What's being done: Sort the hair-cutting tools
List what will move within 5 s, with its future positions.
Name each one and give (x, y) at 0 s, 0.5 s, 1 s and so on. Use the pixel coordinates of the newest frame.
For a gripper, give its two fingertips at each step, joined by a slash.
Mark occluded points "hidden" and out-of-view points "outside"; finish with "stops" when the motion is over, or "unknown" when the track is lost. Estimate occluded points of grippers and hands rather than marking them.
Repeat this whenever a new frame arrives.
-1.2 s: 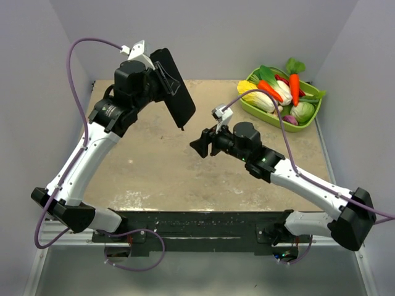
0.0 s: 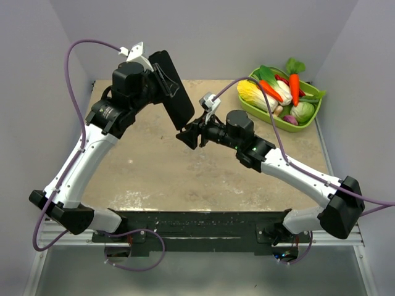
black zippered tool case: (172, 90) (172, 87) (172, 85) (171, 82) (171, 79) (171, 76) (170, 74) (170, 71) (170, 68) (170, 66) (169, 63)
robot's left gripper: (173, 86)/(178, 85) (173, 85)/(178, 84) (170, 92)/(175, 90) (169, 94)/(174, 93) (179, 93)/(185, 92) (181, 90)/(186, 88) (183, 88)/(188, 87) (177, 93)/(182, 93) (171, 80)/(177, 81) (184, 77)/(190, 77) (189, 83)/(195, 82)
robot's right gripper: (177, 135)/(184, 127) (179, 129)/(179, 129) (175, 140)/(175, 140) (172, 144)/(172, 144) (183, 141)/(184, 141) (193, 131)/(193, 131) (195, 131)/(195, 131) (175, 141)/(175, 141) (164, 131)/(164, 131) (180, 131)/(180, 131) (198, 124)/(198, 124)

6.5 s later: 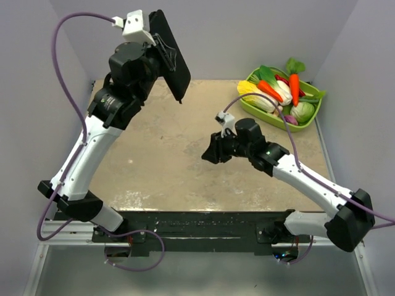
black zippered tool case: (169, 55) (168, 67) (168, 79) (167, 91) (167, 103) (166, 107) (166, 109) (166, 110) (167, 111) (166, 115) (170, 118)
robot's left gripper: (168, 51)/(174, 49) (164, 107)/(168, 104) (167, 120)/(169, 115) (168, 108)/(169, 104) (166, 104)/(167, 99) (165, 107)/(166, 103) (165, 108)/(166, 103) (164, 108)/(166, 103) (166, 109)/(167, 105) (166, 114)/(168, 109) (171, 116)/(173, 111)
robot's right gripper: (202, 156)/(207, 153) (204, 140)/(210, 134) (209, 150)/(213, 145) (197, 137)/(202, 135) (187, 133)/(192, 129) (183, 136)/(188, 132) (181, 136)/(186, 132) (181, 133)/(181, 133) (181, 137)/(181, 137) (182, 142)/(182, 142) (188, 147)/(188, 147)

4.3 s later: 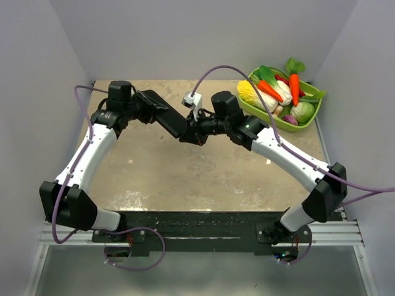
black zippered tool case: (164, 113) (168, 116) (167, 112) (160, 102) (160, 102) (160, 102) (162, 103) (165, 105) (169, 105) (174, 104) (178, 104)
robot's left gripper: (165, 112)/(167, 107) (169, 116)/(172, 112) (166, 110)/(168, 105) (160, 101)/(162, 97) (160, 101)/(162, 96) (160, 100)/(161, 96) (160, 100)/(161, 96) (160, 101)/(162, 96) (170, 105)/(172, 101) (177, 103)/(179, 99) (180, 100)/(182, 97)
robot's right gripper: (180, 140)/(180, 140) (187, 146)/(187, 146) (196, 159)/(196, 159) (188, 154)/(192, 149) (177, 133)/(182, 128) (176, 130)/(181, 126) (175, 128)/(179, 125) (177, 128)/(177, 128) (183, 137)/(183, 137) (191, 136)/(191, 136) (198, 133)/(198, 133)

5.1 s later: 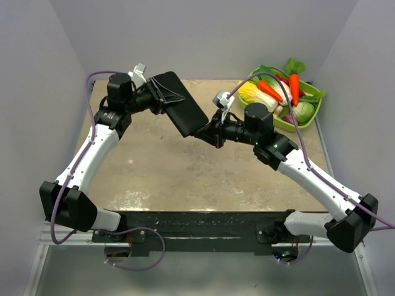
black zippered tool case: (179, 104) (169, 99) (166, 87) (164, 78) (173, 101) (172, 102) (164, 97) (169, 102) (166, 101) (162, 98) (168, 99)
robot's left gripper: (180, 100)/(182, 97) (171, 97)/(174, 94) (173, 86)/(177, 84) (166, 73)/(171, 71) (174, 99)/(178, 96) (174, 100)/(178, 97) (166, 95)/(168, 91) (170, 102)/(173, 97) (171, 100)/(173, 95) (165, 97)/(167, 92) (172, 97)/(174, 92)
robot's right gripper: (198, 133)/(198, 133) (175, 141)/(175, 141) (166, 153)/(166, 153) (212, 148)/(221, 144) (196, 141)/(204, 133) (195, 135)/(197, 134) (201, 130)/(201, 130) (195, 125)/(195, 125) (193, 125)/(193, 125) (185, 122)/(185, 122) (188, 132)/(192, 128)

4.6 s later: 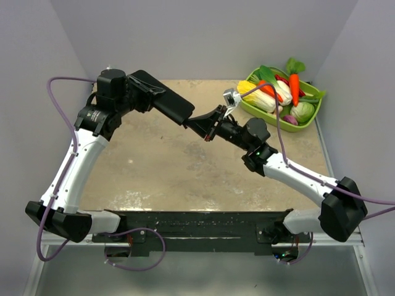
black zippered tool case: (161, 97) (171, 99) (177, 101) (177, 101) (177, 102) (176, 103) (176, 104) (179, 105) (184, 109) (179, 103) (175, 100)
robot's left gripper: (164, 96)/(166, 91) (176, 98)/(178, 93) (178, 98)/(180, 93) (179, 99)/(181, 94) (178, 99)/(180, 94) (179, 100)/(181, 95) (178, 101)/(180, 96) (178, 101)/(180, 96) (184, 105)/(186, 101) (176, 95)/(178, 91) (178, 97)/(180, 93)
robot's right gripper: (184, 121)/(184, 121) (193, 138)/(198, 133) (195, 144)/(200, 139) (190, 135)/(194, 130) (193, 142)/(198, 136) (195, 141)/(199, 135) (191, 136)/(195, 131) (191, 134)/(191, 134) (202, 140)/(202, 140) (212, 151)/(214, 149) (193, 133)/(198, 129)

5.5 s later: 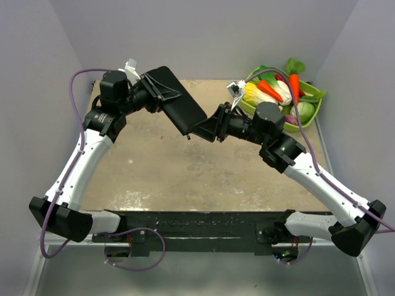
black zippered tool case: (175, 100) (175, 99) (174, 98) (175, 99) (179, 102) (181, 104) (181, 103) (182, 102) (184, 101) (182, 101) (177, 102)
robot's left gripper: (178, 97)/(180, 93) (179, 96)/(181, 92) (178, 95)/(180, 92) (179, 94)/(181, 91) (183, 101)/(186, 97) (181, 103)/(184, 100) (175, 100)/(179, 97) (181, 98)/(184, 95) (177, 100)/(181, 98) (187, 99)/(191, 96) (180, 99)/(184, 97)
robot's right gripper: (190, 128)/(194, 126) (189, 139)/(193, 137) (183, 136)/(185, 135) (184, 135)/(184, 135) (194, 138)/(194, 138) (181, 145)/(181, 145) (179, 143)/(179, 143) (191, 141)/(191, 141) (185, 145)/(185, 145) (203, 137)/(203, 137) (179, 146)/(179, 146)

